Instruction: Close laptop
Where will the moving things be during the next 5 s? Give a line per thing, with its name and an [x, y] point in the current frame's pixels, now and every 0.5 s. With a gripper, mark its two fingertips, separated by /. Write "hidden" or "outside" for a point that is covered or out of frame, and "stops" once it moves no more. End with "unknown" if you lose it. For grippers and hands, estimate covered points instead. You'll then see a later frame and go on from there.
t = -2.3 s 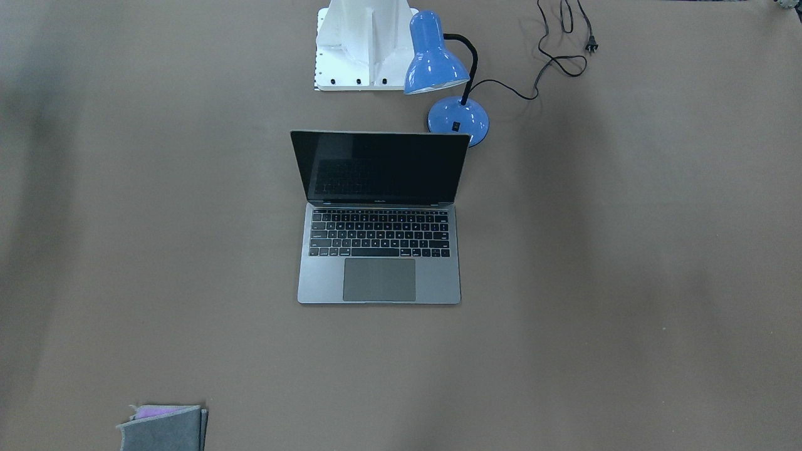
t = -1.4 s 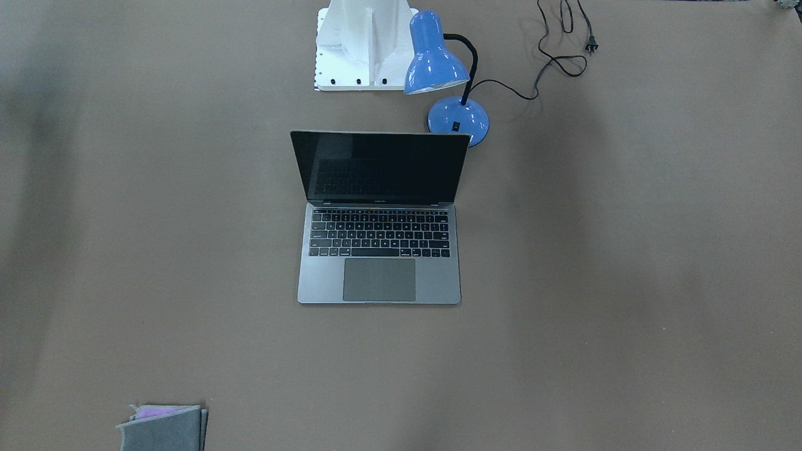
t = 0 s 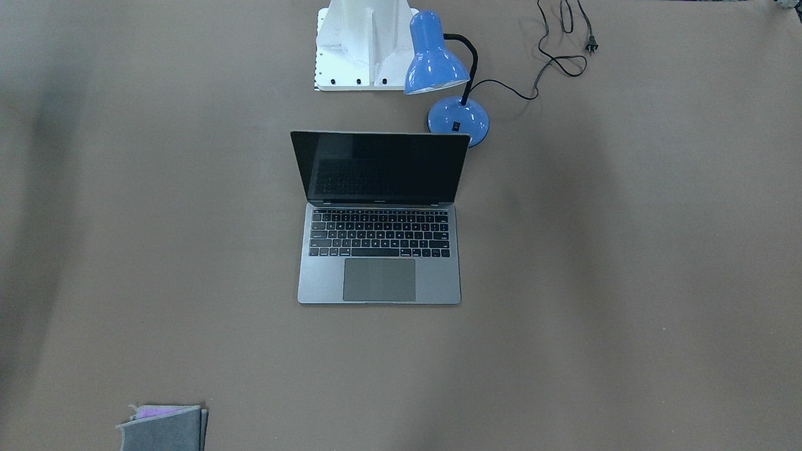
robot's left gripper: outside [751, 201]/[701, 172] [648, 179]/[607, 153] [590, 145]/[553, 120] [548, 126]/[527, 112] [501, 107]/[501, 107] [480, 112]/[480, 112] [473, 124]/[473, 124] [470, 123]/[470, 123] [466, 123]/[466, 123] [462, 123]/[462, 123]
robot's right gripper: outside [1, 153]/outside [61, 130]/[21, 146] [130, 111]/[92, 122] [168, 93]/[147, 99] [203, 88]/[203, 88] [250, 80]/[250, 80] [279, 83]/[279, 83] [293, 86]/[293, 86] [312, 98]/[312, 98] [314, 117]/[314, 117]

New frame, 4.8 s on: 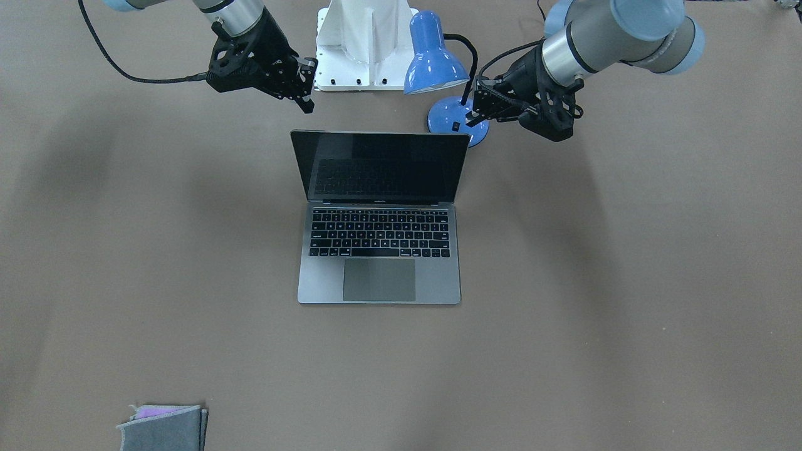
silver laptop: [380, 217] [380, 217] [380, 218] [380, 223] [380, 229] [380, 236] [380, 247] stops
robot's left gripper: [464, 123]/[464, 123] [456, 122]/[456, 122] [450, 124]/[450, 124] [450, 128]/[450, 128] [451, 145]/[451, 145] [454, 168]/[454, 168] [455, 189]/[455, 189] [456, 215]/[456, 215] [458, 239]/[458, 239] [456, 263]/[456, 263] [449, 275]/[449, 275]
robot's right gripper: [315, 111]/[315, 111] [313, 130]/[313, 130] [311, 135]/[311, 135] [308, 144]/[308, 144] [307, 155]/[307, 155] [303, 170]/[303, 170] [295, 193]/[295, 193] [298, 216]/[298, 216] [305, 232]/[305, 232] [309, 251]/[309, 251] [313, 269]/[313, 269]

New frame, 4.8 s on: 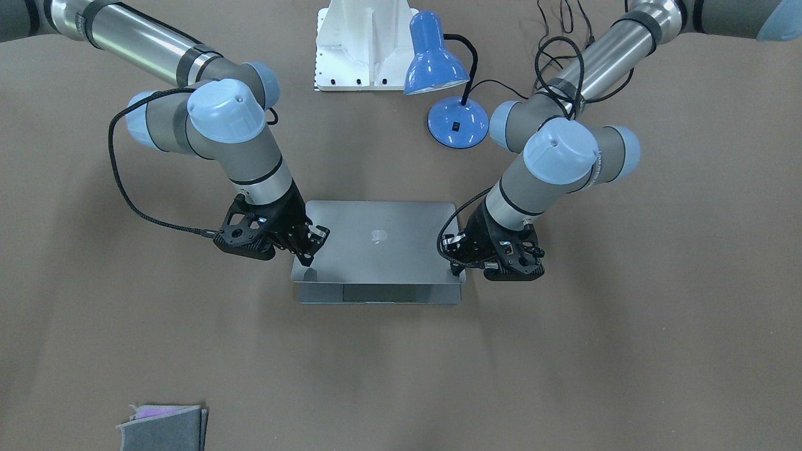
robot's left gripper: [452, 271]/[452, 271] [445, 278]/[445, 278] [442, 278]/[442, 278] [445, 264]/[445, 264] [561, 229]/[548, 226] [764, 200]/[708, 186] outside outside outside stops
robot's right gripper: [313, 263]/[313, 263] [317, 279]/[317, 279] [322, 280]/[322, 280] [308, 277]/[308, 277] [186, 271]/[175, 270] [21, 234]/outside outside outside outside stops

